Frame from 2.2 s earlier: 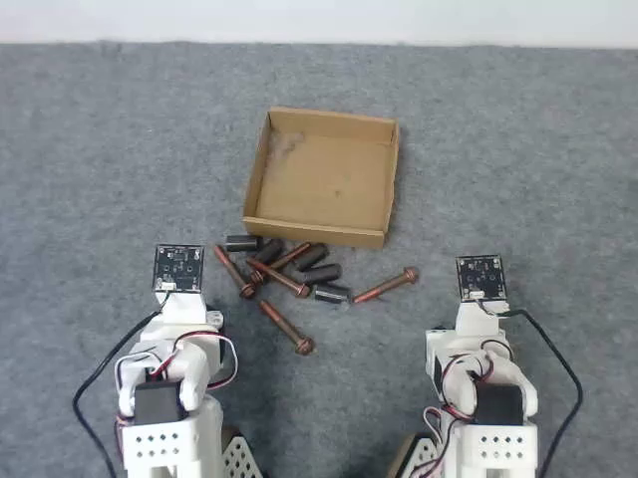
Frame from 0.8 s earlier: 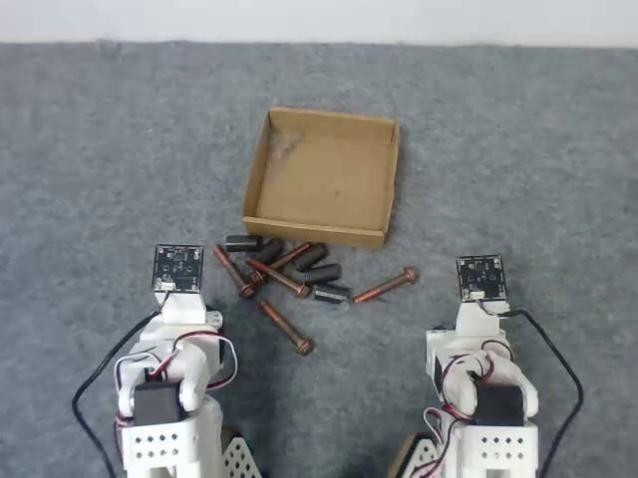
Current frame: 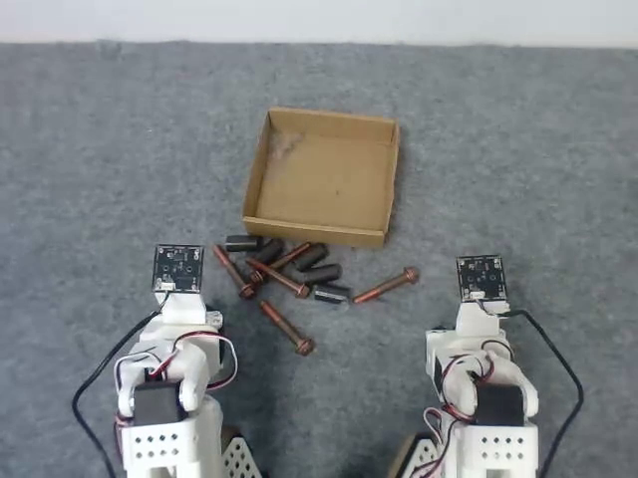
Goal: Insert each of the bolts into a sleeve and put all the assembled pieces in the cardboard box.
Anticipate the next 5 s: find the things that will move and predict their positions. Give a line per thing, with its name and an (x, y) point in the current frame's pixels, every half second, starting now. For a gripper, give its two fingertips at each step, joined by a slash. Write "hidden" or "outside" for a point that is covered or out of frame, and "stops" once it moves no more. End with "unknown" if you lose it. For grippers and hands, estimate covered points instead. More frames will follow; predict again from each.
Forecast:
left gripper: (198, 305)/(206, 305) (198, 305)/(206, 305) (198, 293)/(206, 293) (198, 279)/(206, 279) (197, 268)/(205, 268) stops
right gripper: (440, 326)/(456, 325) (440, 326)/(456, 325) (433, 302)/(449, 301) (425, 273)/(441, 272) (418, 250)/(434, 249) (408, 253)/(423, 249) (378, 272)/(392, 261) (349, 290)/(360, 273) (331, 300)/(341, 279) (332, 296)/(340, 279) (332, 293)/(339, 278)

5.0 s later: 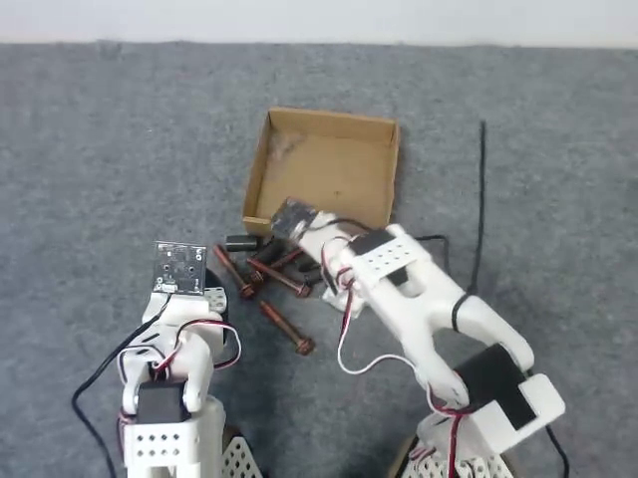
left gripper: (197, 268)/(205, 268) (197, 268)/(205, 268) (197, 268)/(205, 268) (204, 265)/(213, 266) (239, 254)/(252, 257) (273, 242)/(291, 248) (307, 243)/(325, 254) (341, 254)/(358, 268) (375, 265)/(390, 282) (384, 270)/(398, 288) (389, 274)/(400, 289)
right gripper: (332, 293)/(339, 278) (402, 289)/(412, 281) (472, 284)/(485, 285) (527, 281)/(543, 288) (528, 281)/(544, 288) (528, 281)/(544, 288) (528, 280)/(544, 286) (527, 278)/(543, 284) stops

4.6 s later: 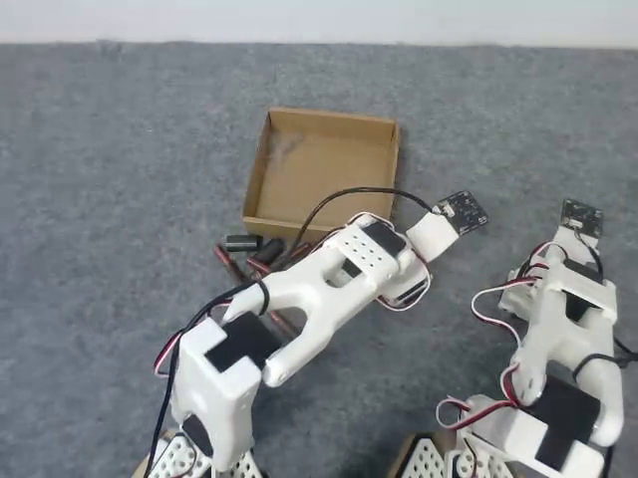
black sleeve: hidden hidden hidden hidden hidden hidden (480, 204) (447, 197) (392, 184) (338, 171) (336, 196)
copper-coloured bolt: hidden hidden hidden hidden (241, 251) (198, 270) (169, 282) (168, 279) stops
left gripper: (385, 271)/(399, 289) (390, 275)/(400, 289) (388, 272)/(396, 282) (346, 246)/(356, 253) (265, 235)/(277, 237) (188, 254)/(200, 251) (157, 269)/(169, 264) (156, 266)/(168, 262) stops
right gripper: (526, 276)/(542, 281) (526, 276)/(542, 281) (526, 276)/(542, 281) (526, 276)/(542, 281) (526, 276)/(542, 281) (523, 267)/(540, 272) (490, 224)/(508, 226) (437, 194)/(456, 193) (382, 186)/(403, 182) (328, 178)/(349, 170) (326, 202)/(347, 194)

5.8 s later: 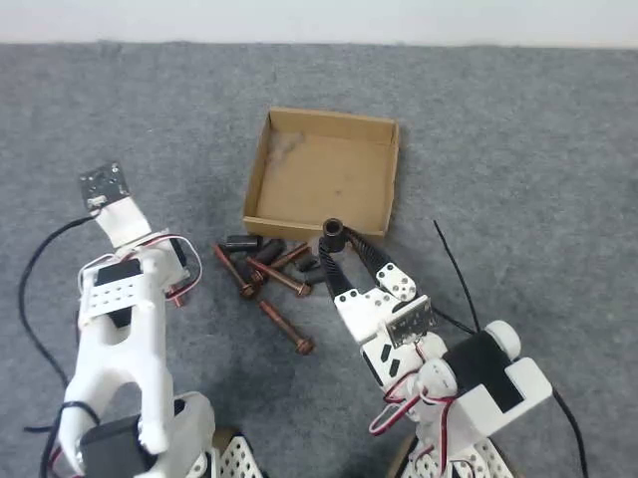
copper-coloured bolt: (166, 275) (177, 201) (188, 126) (258, 121) (305, 152) (320, 163) (329, 168) (338, 173) (335, 178) (332, 185) (332, 197)
left gripper: (155, 262)/(166, 257) (167, 194)/(182, 189) (179, 126)/(198, 122) (248, 120)/(269, 120) (296, 149)/(316, 151) (311, 160)/(330, 163) (320, 166)/(339, 170) (329, 171)/(348, 176) (326, 176)/(344, 181) (323, 183)/(341, 187) (323, 195)/(341, 199)

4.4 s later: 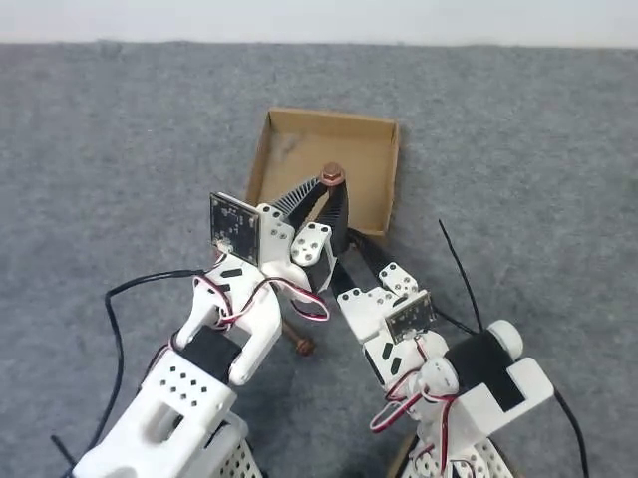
black sleeve: hidden hidden (336, 238) (337, 239) (337, 240) (337, 240) hidden (338, 240) (341, 238) (365, 203) (378, 134)
copper-coloured bolt: (332, 182) (332, 195) (332, 216) (336, 230) (339, 237) (339, 237) (339, 237) (339, 237) (342, 235) (364, 200) (377, 132)
left gripper: (323, 180)/(341, 184) (323, 193)/(341, 197) (323, 213)/(341, 219) (324, 223)/(354, 238) (326, 223)/(378, 245) (327, 208)/(383, 231) (304, 184)/(357, 202) (176, 178)/(190, 172) (147, 253)/(158, 249) (157, 267)/(167, 263) (157, 266)/(167, 262)
right gripper: (326, 241)/(349, 231) (326, 241)/(349, 231) (326, 241)/(349, 231) (326, 241)/(349, 231) (327, 241)/(349, 231) (327, 241)/(349, 231) (327, 241)/(349, 231) (327, 241)/(349, 230) (330, 238)/(352, 228) (353, 204)/(377, 197) (365, 134)/(390, 128)

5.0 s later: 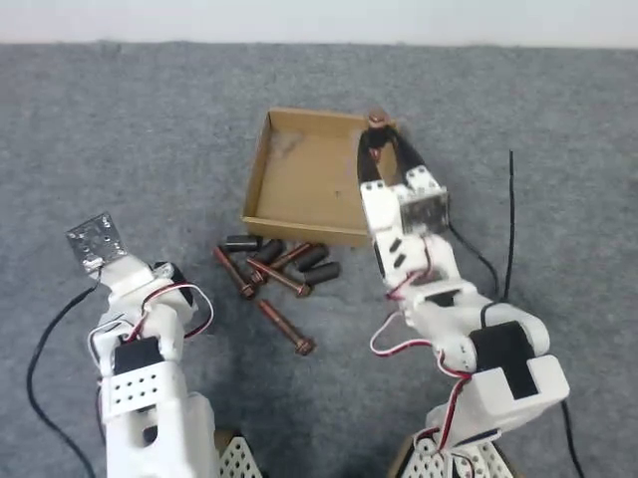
black sleeve: (378, 134) (367, 146) (367, 164) hidden hidden (359, 203) stops
copper-coloured bolt: (377, 132) (366, 147) (368, 168) hidden hidden (361, 207) stops
right gripper: (365, 134)/(390, 128) (357, 144)/(379, 138) (359, 170)/(378, 165) (365, 191)/(394, 187) (365, 201)/(395, 194) (364, 208)/(392, 197) (349, 275)/(364, 251) (329, 296)/(337, 269) (326, 290)/(328, 263) (321, 286)/(319, 262) (319, 284)/(318, 265)

